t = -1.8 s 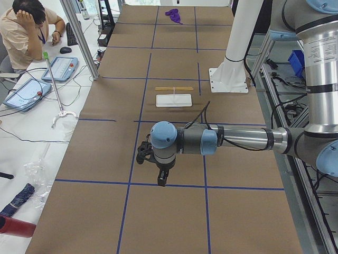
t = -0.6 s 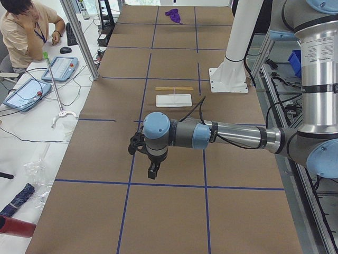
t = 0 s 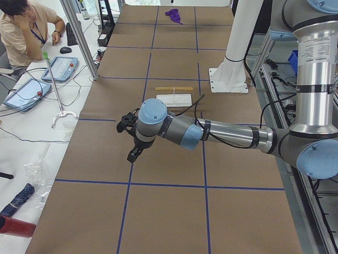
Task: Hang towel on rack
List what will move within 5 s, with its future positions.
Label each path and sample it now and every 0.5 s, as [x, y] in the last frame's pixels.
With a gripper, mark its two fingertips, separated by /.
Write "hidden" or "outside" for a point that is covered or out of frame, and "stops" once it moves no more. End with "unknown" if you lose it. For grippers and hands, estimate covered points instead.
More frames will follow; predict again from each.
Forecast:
purple towel: [174, 15] [174, 15] [174, 15] [174, 15] [172, 16] [170, 17] [167, 18] [164, 27] [161, 36] [160, 44] [164, 53]
robot's left gripper: [134, 160]/[146, 145] [131, 161]/[144, 147] [130, 159]/[143, 145] [129, 158]/[143, 144] [129, 158]/[143, 144] [128, 156]/[142, 143] [123, 150]/[138, 138] [118, 135]/[132, 123] [124, 98]/[131, 85] [146, 68]/[145, 59] [154, 59]/[151, 50]
robot's right gripper: [172, 3]/outside [174, 9]/[171, 5] [177, 20]/[173, 16] [178, 22]/[174, 17] [177, 21]/[174, 18] [172, 17]/[172, 17] [164, 13]/[164, 13] [155, 16]/[155, 16] [154, 28]/[154, 28] [159, 39]/[159, 39] [167, 42]/[166, 42]

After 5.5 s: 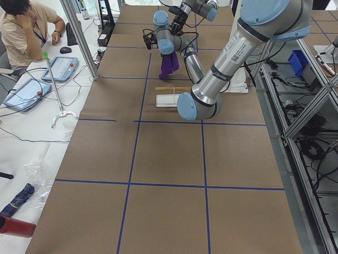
purple towel: [170, 61] [170, 61] [170, 62] [169, 64] [168, 72] [167, 80] [166, 87] [167, 88] [168, 90] [168, 92] [168, 93]
robot's left gripper: [162, 56]/[159, 48] [167, 59]/[165, 52] [167, 55]/[167, 55] [167, 55]/[167, 55] [168, 58]/[168, 58] [168, 64]/[168, 63] [167, 81]/[167, 80] [166, 91]/[167, 91] [165, 95]/[165, 94] [163, 97]/[163, 97] [157, 102]/[161, 95]
robot's right gripper: [169, 43]/[169, 43] [169, 42]/[169, 42] [170, 41]/[169, 41] [171, 43]/[170, 42] [174, 44]/[166, 40] [166, 40]/[159, 36] [161, 32]/[156, 26] [162, 24]/[157, 18] [162, 22]/[157, 16] [163, 21]/[157, 16] [165, 18]/[161, 13]

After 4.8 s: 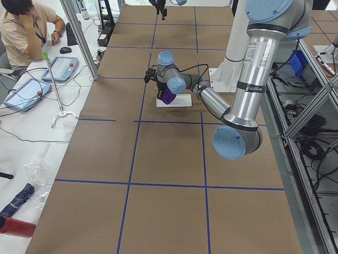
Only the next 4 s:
robot's left gripper: [161, 99]/[163, 95] [149, 112]/[155, 101] [142, 143]/[148, 129] [145, 178]/[151, 161] [149, 185]/[155, 166] [151, 187]/[156, 168] stops
robot's right gripper: [163, 20]/[159, 15] [167, 14]/[165, 8] [172, 6]/[171, 1] stops

